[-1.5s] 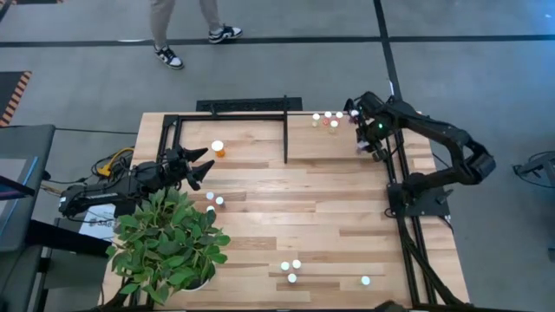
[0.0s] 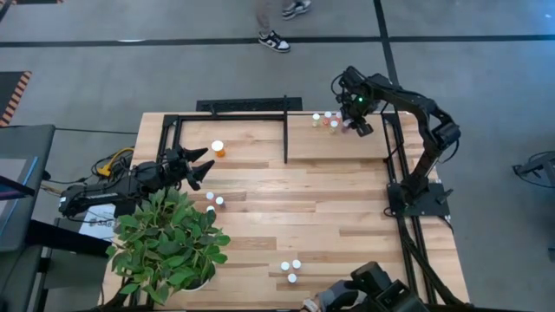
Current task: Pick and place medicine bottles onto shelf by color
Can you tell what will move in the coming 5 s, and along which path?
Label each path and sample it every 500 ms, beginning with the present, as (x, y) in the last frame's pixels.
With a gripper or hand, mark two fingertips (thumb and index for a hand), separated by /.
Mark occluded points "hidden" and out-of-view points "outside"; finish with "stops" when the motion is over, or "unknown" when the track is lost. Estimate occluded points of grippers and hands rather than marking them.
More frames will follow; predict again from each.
robot's right gripper: (342, 122)/(346, 129) (341, 120)/(349, 131) (346, 116)/(355, 129) (360, 134)/(373, 146) (368, 179)/(385, 188) (369, 232)/(387, 240) (363, 260)/(381, 269) (354, 276)/(371, 288) (354, 278)/(369, 289) (356, 280)/(366, 287) (354, 277)/(361, 282)

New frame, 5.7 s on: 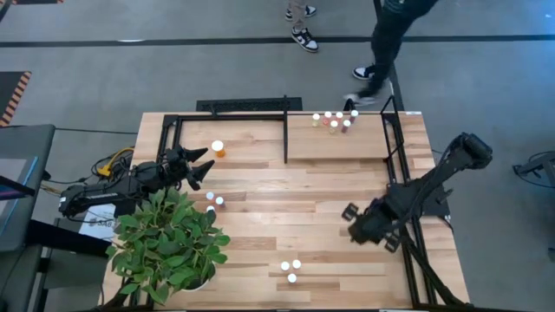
yellow bottle with white cap: hidden hidden hidden hidden hidden (366, 122) (364, 122) (361, 127) (356, 131) stops
gloved human hand: outside outside outside outside (374, 288)/(383, 300) (381, 279)/(391, 292) (378, 280)/(388, 294) (372, 285)/(382, 299) (369, 287)/(378, 300) (373, 282)/(382, 296) (367, 281)/(377, 294)
robot's right gripper: (358, 233)/(365, 238) (362, 195)/(366, 203) (359, 161)/(359, 169) (354, 143)/(354, 150) (359, 127)/(361, 134) (361, 118)/(363, 126) (360, 116)/(362, 123) (356, 124)/(358, 131) (354, 127)/(355, 134) (356, 125)/(356, 132) (352, 128)/(353, 135)

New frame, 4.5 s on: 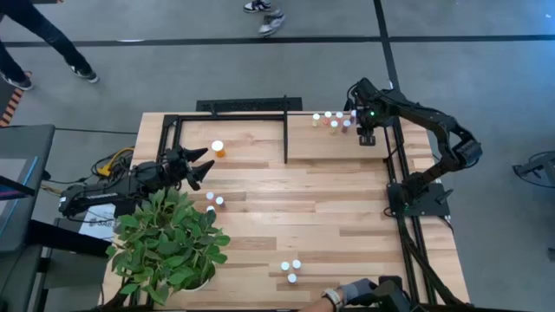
gloved human hand: (373, 282)/(382, 296) (367, 281)/(377, 294) (368, 279)/(378, 294) (369, 279)/(380, 294) (369, 279)/(380, 294) (369, 281)/(379, 295) (368, 283)/(378, 296) (367, 282)/(378, 296) (365, 281)/(377, 296) (366, 286)/(378, 299) (367, 298)/(380, 307)
robot's right gripper: (356, 125)/(356, 132) (352, 128)/(353, 135) (351, 126)/(351, 133) (352, 124)/(353, 131) (353, 124)/(354, 131) (354, 123)/(355, 130) (354, 125)/(356, 132) (354, 126)/(356, 133) (352, 124)/(355, 134) (355, 120)/(361, 130) (355, 117)/(365, 125)

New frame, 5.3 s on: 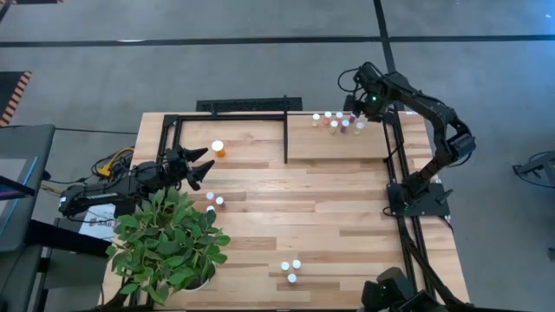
yellow bottle with white cap: (358, 128) (358, 128) (358, 128) (358, 128) (358, 128) (361, 126) (363, 121) stops

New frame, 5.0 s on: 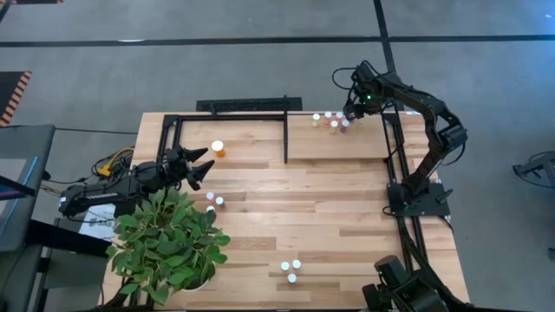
robot's right gripper: (359, 116)/(368, 113) (360, 114)/(370, 111) (361, 110)/(371, 106) (356, 116)/(366, 116) (347, 147)/(353, 149) (329, 199)/(335, 201) (309, 248)/(320, 251) (289, 259)/(310, 268) (290, 258)/(310, 270) (289, 262)/(307, 275) (289, 264)/(302, 273)

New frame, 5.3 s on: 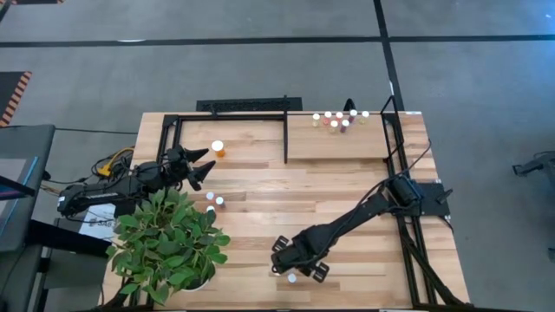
robot's right gripper: (290, 264)/(299, 270) (290, 261)/(297, 266) (312, 236)/(319, 240) (332, 196)/(340, 198) (341, 156)/(349, 158) (351, 138)/(357, 142) (351, 133)/(357, 137) (352, 126)/(358, 130) (351, 123)/(358, 129) (350, 119)/(361, 128) (353, 116)/(368, 125)

